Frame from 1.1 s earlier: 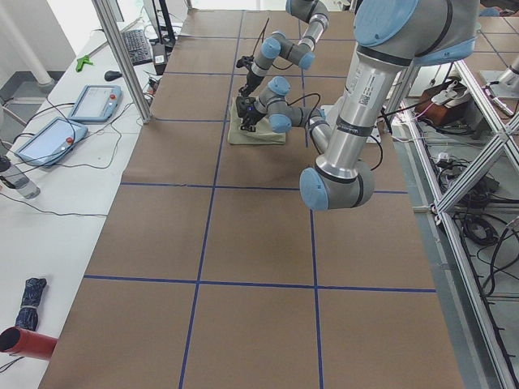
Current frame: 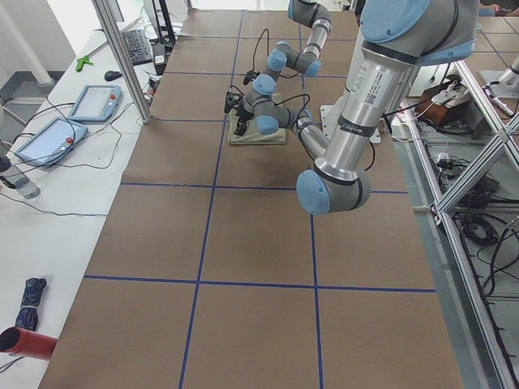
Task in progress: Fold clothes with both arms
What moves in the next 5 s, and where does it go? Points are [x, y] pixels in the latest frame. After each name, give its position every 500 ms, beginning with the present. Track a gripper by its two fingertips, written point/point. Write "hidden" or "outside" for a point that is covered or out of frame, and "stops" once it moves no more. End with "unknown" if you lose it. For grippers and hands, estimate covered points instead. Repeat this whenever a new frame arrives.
robot's left gripper: [235, 134]/[237, 117] [236, 135]/[237, 118] [236, 137]/[238, 120] [241, 141]/[243, 125] [240, 142]/[242, 127] [222, 149]/[224, 134] [207, 150]/[211, 136] [196, 148]/[206, 135] [175, 189]/[193, 173] [197, 257]/[212, 233] [226, 280]/[235, 252]
robot's right gripper: [251, 116]/[257, 106] [232, 107]/[239, 96] [219, 94]/[226, 83] [219, 94]/[225, 84] [219, 93]/[225, 84] [219, 93]/[225, 84] [222, 92]/[227, 82] [227, 63]/[228, 53] [238, 23]/[236, 14] [258, 12]/[258, 4] [264, 12]/[265, 4]

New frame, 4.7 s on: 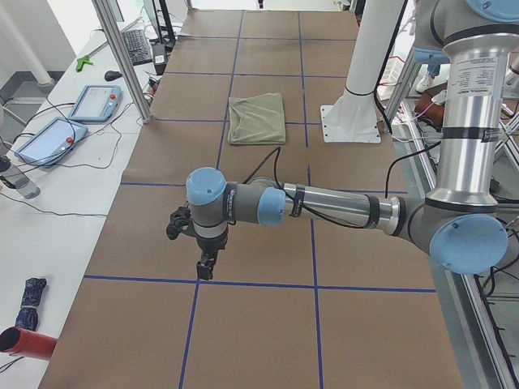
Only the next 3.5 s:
robot's left gripper: [208, 274]/[220, 248] [229, 279]/[237, 251] [226, 276]/[234, 247] [225, 272]/[234, 244] [226, 271]/[235, 243] [230, 276]/[238, 248] [234, 284]/[242, 256] [234, 286]/[242, 258]

